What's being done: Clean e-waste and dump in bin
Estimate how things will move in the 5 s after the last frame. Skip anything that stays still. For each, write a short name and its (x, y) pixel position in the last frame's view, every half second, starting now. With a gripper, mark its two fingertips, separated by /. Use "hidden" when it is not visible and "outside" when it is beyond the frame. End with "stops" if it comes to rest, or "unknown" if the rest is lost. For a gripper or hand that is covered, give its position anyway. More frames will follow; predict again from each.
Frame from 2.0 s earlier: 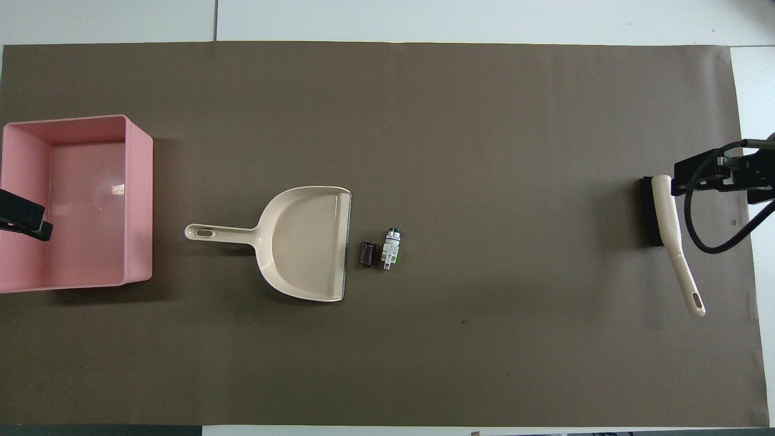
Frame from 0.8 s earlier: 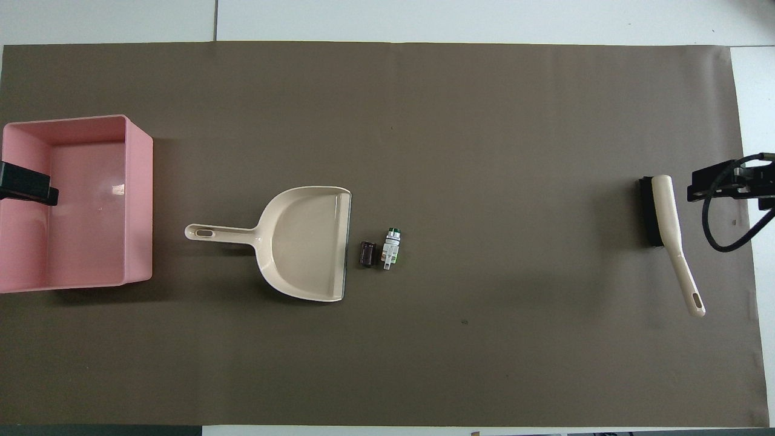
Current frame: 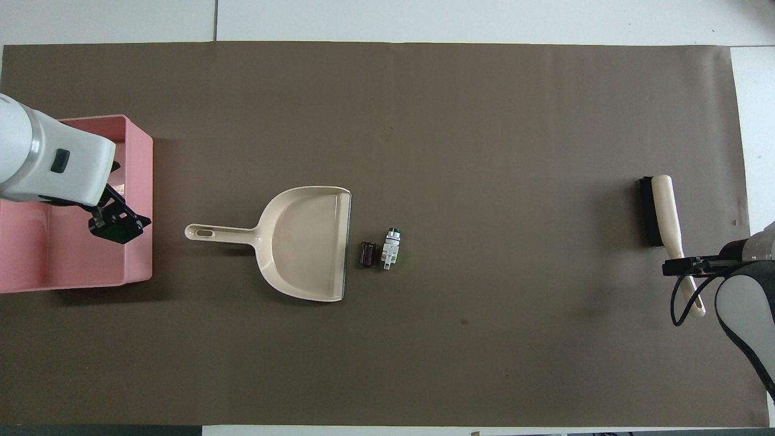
beige hand brush with black bristles: (668, 234) (668, 234) (668, 234) (668, 234) (668, 234) (668, 234) (669, 234) (661, 230) (607, 231) (508, 277) (442, 299)
robot's left gripper: (134, 218)/(102, 167) (189, 237)/(181, 185) (215, 244)/(215, 198) (232, 257)/(232, 216) (229, 242)/(229, 226) (212, 241)/(212, 225) (213, 246)/(214, 230) (231, 253)/(233, 237) stops
robot's right gripper: (714, 267)/(666, 267) (712, 282)/(667, 281) (707, 282)/(667, 280) (706, 280)/(667, 278) (701, 280)/(665, 278) (700, 280)/(668, 278) (694, 281)/(671, 280) (681, 279)/(668, 278) (624, 273)/(609, 273) (525, 324)/(510, 324) (448, 353)/(435, 354)

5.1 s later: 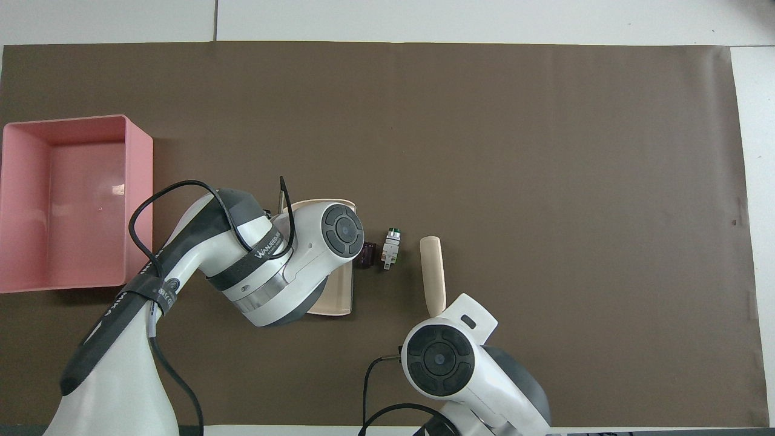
beige dustpan: (299, 256) (299, 256) (299, 257) (306, 254) (305, 251) (258, 230) (134, 196) (36, 187) (5, 198) (3, 209) (3, 215)
beige hand brush with black bristles: (436, 299) (418, 282) (357, 284) (325, 299) (377, 295) (535, 227) (625, 215) (655, 219) (657, 224) stops
small black capacitor: (368, 253) (368, 253) hidden hidden hidden (239, 226) (121, 201) (24, 192) hidden hidden (119, 208)
white and green push-button switch: (391, 248) (391, 248) hidden hidden (308, 270) (258, 250) (138, 223) (35, 213) (1, 212) (43, 226) (102, 246)
robot's left gripper: (235, 256)/(236, 240) (236, 256)/(237, 241) (237, 258)/(238, 242) (245, 257)/(245, 241) (245, 253)/(246, 238) (194, 238)/(195, 221) (60, 217)/(57, 199) outside outside outside outside
robot's right gripper: (446, 349)/(432, 349) (428, 328)/(415, 329) (370, 340)/(357, 342) (339, 342)/(326, 345) (389, 349)/(374, 351) (546, 281)/(530, 279) (658, 256)/(644, 256) (673, 267)/(660, 268) (676, 272)/(663, 273) (676, 272)/(660, 273) (736, 229)/(684, 233)

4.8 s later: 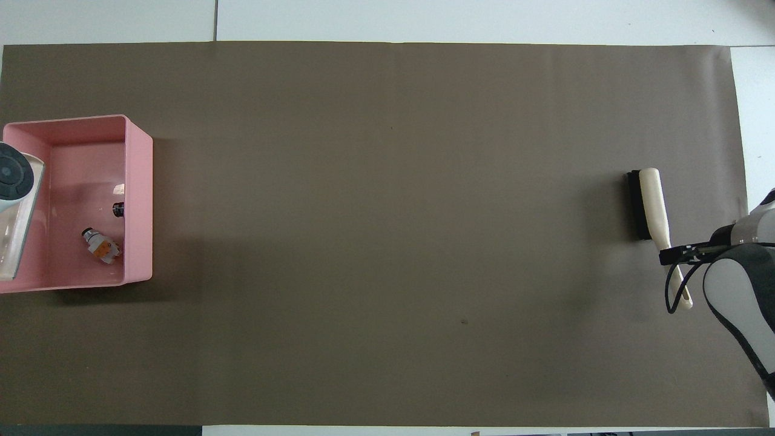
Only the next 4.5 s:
beige dustpan: (5, 214) (0, 215) (68, 216) (201, 231) (278, 243) (299, 247) stops
robot's left gripper: outside outside outside (117, 228)/(119, 210) (211, 244)/(213, 228) (236, 247)/(237, 231) (193, 264)/(175, 217) (146, 251)/(92, 238) (74, 191)/(9, 192) (42, 185)/outside
robot's right gripper: (706, 253)/(665, 256) (764, 213)/(702, 210) outside/(740, 187) outside/(715, 188) (758, 195)/(686, 185) (759, 195)/(687, 185) (761, 198)/(690, 188) (772, 199)/(701, 188) (769, 197)/(698, 189) (762, 195)/(693, 187)

